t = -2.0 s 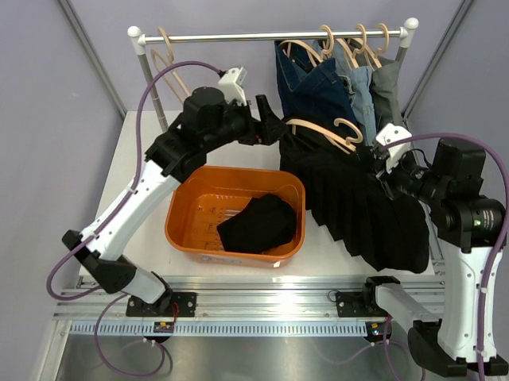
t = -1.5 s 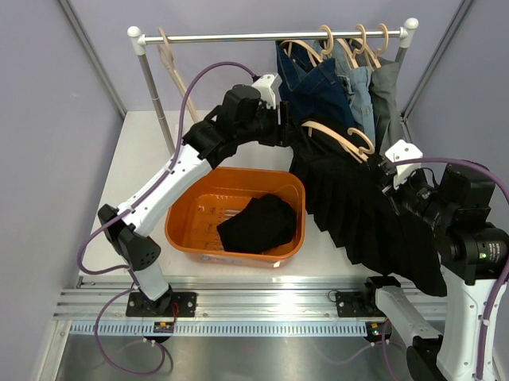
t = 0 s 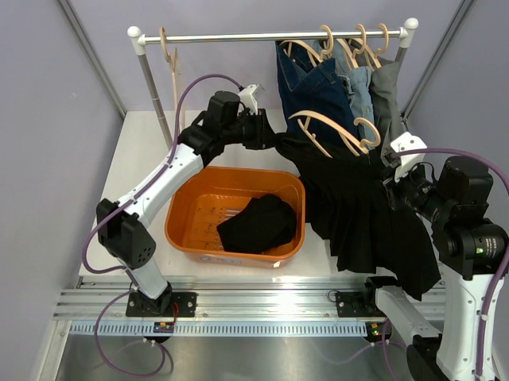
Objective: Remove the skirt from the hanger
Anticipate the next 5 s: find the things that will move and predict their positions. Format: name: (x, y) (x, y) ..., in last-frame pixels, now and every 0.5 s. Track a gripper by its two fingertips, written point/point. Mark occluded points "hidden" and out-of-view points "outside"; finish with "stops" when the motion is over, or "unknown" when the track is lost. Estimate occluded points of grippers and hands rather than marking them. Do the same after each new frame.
black pleated skirt: (360, 213) (360, 213) (360, 214) (360, 214) (360, 213) (357, 211) (349, 203) (348, 207) (354, 227) (351, 231) (350, 232)
beige hanger: (344, 148) (336, 152) (328, 156) (320, 160) (314, 167) (303, 166) (286, 160) (275, 155) (279, 158) (292, 166) (296, 170)
robot's left gripper: (276, 141)/(280, 142) (264, 134)/(282, 147) (274, 128)/(288, 160) (298, 134)/(306, 165) (306, 161)/(307, 170) (302, 163)/(302, 166) (263, 152)/(264, 156) (253, 148)/(254, 151) (254, 155)/(254, 159) (270, 160)/(270, 163) (270, 164)/(270, 167)
robot's right gripper: (375, 178)/(380, 175) (373, 174)/(378, 171) (364, 172)/(368, 168) (355, 174)/(357, 169) (352, 175)/(353, 169) (353, 169)/(355, 163) (376, 167)/(385, 153) (370, 165)/(381, 146) (338, 167)/(345, 140) (312, 183)/(310, 157) (311, 170)/(311, 166)

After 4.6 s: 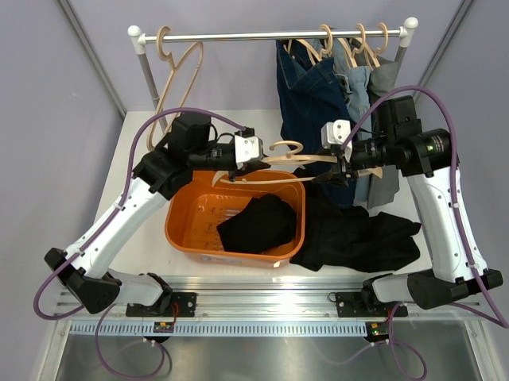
beige hanger: (296, 168) (296, 170) (301, 181) (294, 169) (293, 135) (272, 104) (238, 86) (218, 70) (213, 61) (217, 58) (226, 60)
robot's left gripper: (270, 161)/(271, 164) (270, 163)/(270, 167) (255, 132)/(268, 168) (216, 111)/(243, 145) (185, 129)/(218, 148) (173, 143)/(206, 154) (173, 151)/(204, 160) (174, 156)/(204, 165) (173, 160)/(203, 169) stops
robot's right gripper: (312, 180)/(310, 161) (311, 171)/(311, 166) (320, 186)/(321, 181) (319, 185)/(319, 181) (308, 145)/(311, 143) (277, 118)/(281, 117) (241, 101)/(245, 100) (220, 87)/(224, 86) (214, 81)/(217, 81) (222, 75)/(226, 75) (222, 75)/(235, 73)

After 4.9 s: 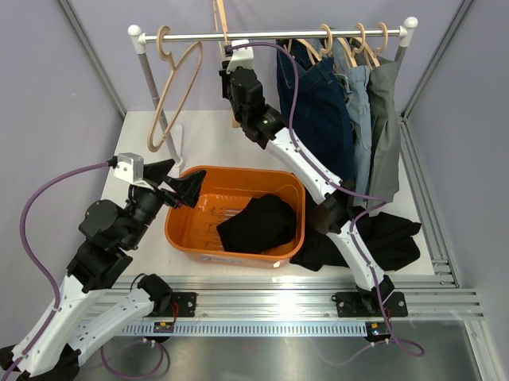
black pleated skirt: (350, 232) (350, 232) (350, 232) (350, 232) (350, 232) (350, 232) (350, 232) (350, 231) (347, 226) (330, 204) (288, 178)
beige hanger: (227, 57) (221, 67) (236, 86) (233, 88) stops
robot's left gripper: (175, 160)/(204, 169) (178, 160)/(207, 169) (193, 156)/(221, 168) (230, 160)/(253, 177) (312, 206)/(319, 238) (344, 241)/(347, 271) (340, 236)/(348, 264) (334, 244)/(336, 248) (352, 221)/(352, 222) (326, 175)/(326, 175) (256, 121)/(257, 121)
robot's right gripper: (227, 74)/(231, 73) (218, 86)/(243, 80) (242, 76)/(272, 62) (276, 115)/(293, 87) (339, 152)/(357, 126) (361, 151)/(383, 133) (359, 155)/(382, 137) (359, 154)/(381, 136) (365, 143)/(390, 123) (372, 130)/(402, 111) (371, 132)/(400, 116)

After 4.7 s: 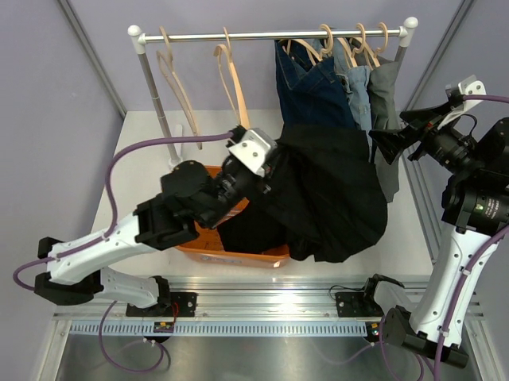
black pleated skirt: (322, 193) (257, 163) (190, 177) (217, 191) (247, 204) (247, 214) (243, 216) stops
beige hanger: (235, 90) (234, 89) (226, 87) (231, 86) (229, 88) (227, 89) (229, 88) (227, 87) (224, 87) stops
robot's left gripper: (286, 141)/(287, 142) (215, 106)/(215, 106) (163, 108)/(164, 108) (197, 131)/(197, 132) (227, 159)/(227, 160) (236, 209)/(237, 209) (226, 193)/(252, 206) (227, 172)/(254, 187) (229, 171)/(256, 185) (230, 172)/(257, 185) (236, 166)/(262, 181)
robot's right gripper: (372, 130)/(401, 113) (371, 133)/(399, 118) (371, 133)/(398, 119) (370, 134)/(396, 122) (368, 137)/(393, 126) (366, 142)/(389, 132) (363, 144)/(384, 133) (347, 113)/(370, 103) (320, 93)/(347, 86) (322, 87)/(336, 83) (316, 85)/(321, 83)

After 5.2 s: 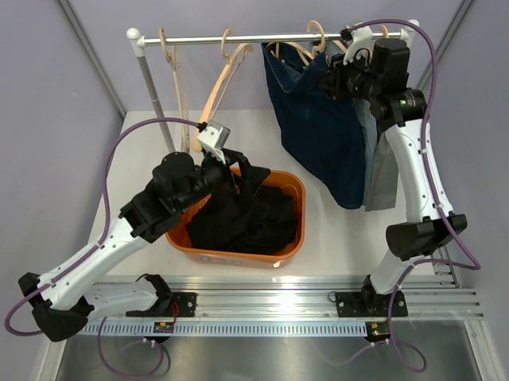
beige hanger: (221, 90) (225, 89) (230, 88) (233, 86) (235, 83) (233, 82) (231, 82) (231, 84) (232, 85) (230, 88) (228, 89)
dark blue denim skirt: (318, 122) (333, 142) (345, 161) (352, 179) (360, 196) (360, 200) (362, 204) (366, 210) (371, 216) (373, 220) (375, 225)
beige hanger: (309, 67) (321, 86) (332, 107) (339, 128) (347, 148) (345, 148) (344, 149) (342, 151) (340, 154) (336, 164) (332, 176)
robot's left gripper: (244, 155)/(270, 170) (253, 140)/(280, 152) (270, 121)/(298, 125) (287, 119)/(307, 114) (282, 117)/(294, 114) (287, 114)/(287, 114) (284, 118)/(285, 118) (285, 120)/(301, 125) (301, 130)/(313, 167) (307, 132)/(315, 164) (313, 157)/(313, 160)
robot's right gripper: (318, 83)/(323, 81) (334, 92)/(338, 90) (356, 129)/(360, 126) (364, 159)/(368, 156) (367, 168)/(372, 165) (367, 170)/(371, 167) (366, 172)/(371, 169) (371, 167)/(376, 165) (365, 169)/(369, 166) (363, 181)/(367, 177) (361, 183)/(364, 178)

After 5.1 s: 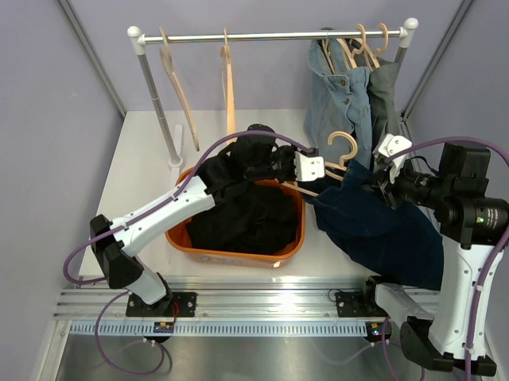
dark blue denim skirt: (375, 226) (375, 229) (371, 232) (357, 225) (358, 231) (360, 231) (362, 232) (364, 232) (364, 230) (363, 224) (363, 221)
beige hanger: (331, 178) (316, 180) (290, 179) (278, 176) (284, 175) (301, 172) (314, 165) (323, 159) (322, 134) (316, 105) (301, 87)
robot's left gripper: (313, 161)/(313, 162) (298, 168)/(298, 169) (264, 166)/(264, 168) (248, 168)/(249, 169) (254, 166)/(255, 167) (272, 153)/(272, 155) (283, 146)/(283, 147) (274, 102)/(291, 140) (231, 101)/(264, 132) (202, 123)/(237, 146) (201, 130)/(236, 150)
robot's right gripper: (361, 184)/(364, 179) (359, 189)/(362, 184) (358, 194)/(365, 182) (350, 198)/(363, 177) (334, 178)/(342, 157) (312, 174)/(315, 156) (314, 166)/(314, 165) (317, 159)/(318, 157) (323, 129)/(325, 126) (321, 97)/(324, 96) (302, 75)/(305, 74)

